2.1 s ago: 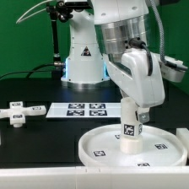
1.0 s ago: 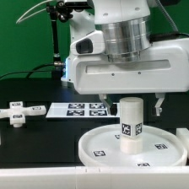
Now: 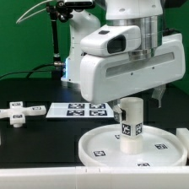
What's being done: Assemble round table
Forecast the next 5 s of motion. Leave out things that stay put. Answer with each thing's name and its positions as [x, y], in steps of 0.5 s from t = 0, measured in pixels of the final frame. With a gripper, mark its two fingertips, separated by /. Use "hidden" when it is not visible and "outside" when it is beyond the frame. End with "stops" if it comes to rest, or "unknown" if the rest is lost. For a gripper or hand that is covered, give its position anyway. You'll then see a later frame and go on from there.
gripper: [123, 119]/[152, 109] [128, 121]/[147, 109] [139, 123]/[141, 110] [143, 123]/[133, 110] [142, 124]/[124, 112] [136, 123]/[126, 115] [134, 123]/[127, 114] [127, 123]/[131, 114] [125, 122]/[135, 115] [122, 121]/[140, 116] [122, 120]/[143, 117]

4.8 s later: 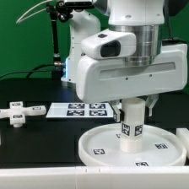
gripper: [122, 120]/[143, 117] [120, 119]/[143, 118] [122, 117]/[143, 120] [126, 116]/[143, 121] [131, 117]/[138, 124] [135, 116]/[134, 125] [132, 114]/[141, 127] [125, 116]/[148, 123] [120, 116]/[154, 116] [116, 120]/[153, 114] [123, 120]/[154, 110]

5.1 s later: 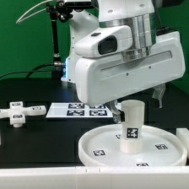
white cylindrical table leg: [133, 122] [133, 122] [133, 122] [133, 122] [132, 122] [129, 122] [127, 122] [126, 122] [127, 122] [129, 122] [131, 121]
white round tabletop: [132, 151] [132, 151] [132, 151] [132, 151] [132, 151] [129, 151] [127, 151] [126, 151] [128, 151] [131, 151] [132, 151]
gripper: [123, 121]/[153, 110] [125, 124]/[145, 110] [132, 124]/[136, 111] [136, 125]/[130, 112] [136, 123]/[129, 113] [133, 122]/[130, 114] [121, 123]/[127, 115] [118, 122]/[131, 115] [116, 121]/[135, 116] [117, 120]/[140, 117] [120, 118]/[142, 118]

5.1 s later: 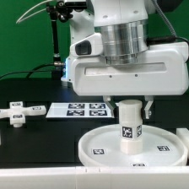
gripper: [120, 118]/[142, 118] [123, 116]/[142, 119] [127, 115]/[138, 121] [133, 115]/[136, 122] [135, 112]/[141, 121] [133, 110]/[157, 117] [133, 108]/[160, 115] [128, 106]/[159, 110] [124, 110]/[158, 110] [121, 114]/[155, 108] [90, 107]/[120, 99]

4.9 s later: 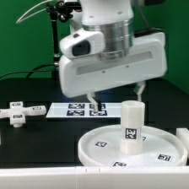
gripper: [99, 110]/[130, 102] [79, 105]/[110, 97] [68, 108]/[95, 99] [54, 108]/[79, 98] [35, 106]/[60, 97] [18, 106]/[43, 96] [11, 107]/[31, 98] [11, 108]/[29, 99] [9, 110]/[26, 100] [6, 113]/[22, 103] [4, 114]/[23, 104]

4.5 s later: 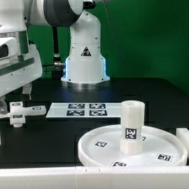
white cross-shaped table base: [17, 113] [17, 113] [17, 113] [17, 113] [17, 113] [23, 110] [52, 97] [85, 82] [107, 76] [116, 75] [133, 80]
gripper: [6, 113]/[22, 103] [4, 114]/[23, 104] [6, 116]/[25, 106] [6, 118]/[25, 108] [7, 119]/[25, 109] [10, 118]/[23, 110] [42, 104]/[56, 97] [71, 89]/[87, 82] [82, 83]/[97, 76] [106, 80]/[121, 73] [124, 85]/[137, 77]

